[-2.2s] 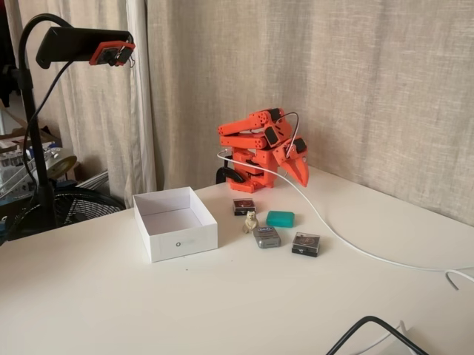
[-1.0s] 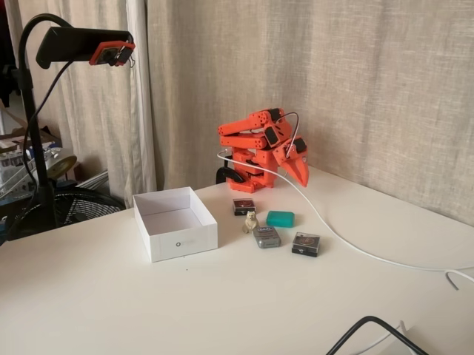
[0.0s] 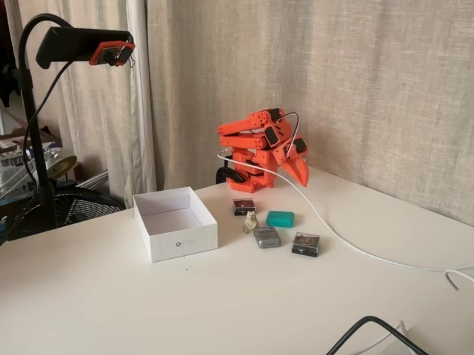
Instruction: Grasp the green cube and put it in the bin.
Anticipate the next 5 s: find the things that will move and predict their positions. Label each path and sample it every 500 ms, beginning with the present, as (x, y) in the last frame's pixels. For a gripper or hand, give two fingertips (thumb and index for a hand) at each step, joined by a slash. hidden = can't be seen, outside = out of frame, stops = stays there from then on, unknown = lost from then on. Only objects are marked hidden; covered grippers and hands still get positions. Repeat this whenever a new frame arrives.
gripper: (306, 186)/(306, 186) (306, 186)/(306, 186) (306, 186)/(306, 186) (306, 186)/(306, 186) (306, 186)/(306, 186) (306, 186)/(306, 186) (305, 186)/(305, 186) (362, 106)/(362, 106) (401, 85)/(403, 66) (349, 149)/(360, 124) (292, 182)/(289, 201)

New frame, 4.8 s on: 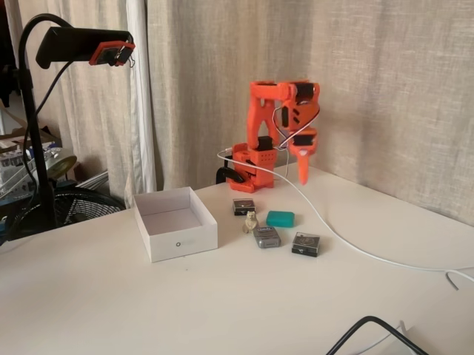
teal green plastic case: (280, 219) (280, 219) (280, 219) (280, 219) (280, 219) (280, 220) (279, 221) (279, 218) (287, 210) (291, 206) (258, 199)
gripper: (305, 180)/(304, 193) (281, 187)/(275, 206) (283, 202)/(277, 218) (285, 203)/(282, 220) (283, 206)/(279, 230) (283, 219)/(277, 243) (283, 221)/(280, 232) (283, 216)/(281, 227) (292, 210)/(291, 211) (293, 211)/(293, 212) (259, 186)/(258, 185)

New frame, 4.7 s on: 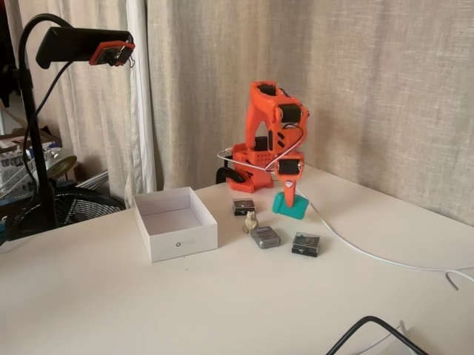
teal green plastic case: (290, 206) (236, 195) (182, 184) (173, 189) (182, 200) (182, 206) (179, 211) (173, 214) (170, 216) (190, 212) (197, 211)
gripper: (292, 208)/(292, 208) (199, 168)/(198, 168) (151, 178)/(127, 169) (171, 174)/(112, 155) (184, 188)/(126, 180) (167, 189)/(108, 171) (175, 197)/(114, 179) (180, 200)/(120, 188) (166, 198)/(105, 175) (192, 203)/(132, 191) (194, 192)/(134, 179)

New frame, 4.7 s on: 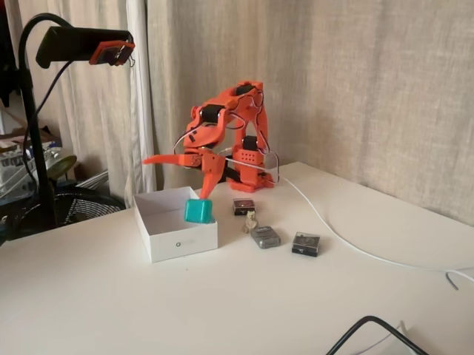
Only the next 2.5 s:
teal green plastic case: (199, 211) (196, 212) (193, 212) (192, 213) (199, 217) (189, 218)
human hand: outside outside outside (136, 197)/(168, 189) (168, 217)/(201, 203) (177, 216)/(201, 210)
gripper: (198, 197)/(138, 185) (182, 196)/(123, 179) (181, 199)/(119, 186) (191, 198)/(129, 188) (202, 202)/(140, 193) (201, 202)/(139, 191)

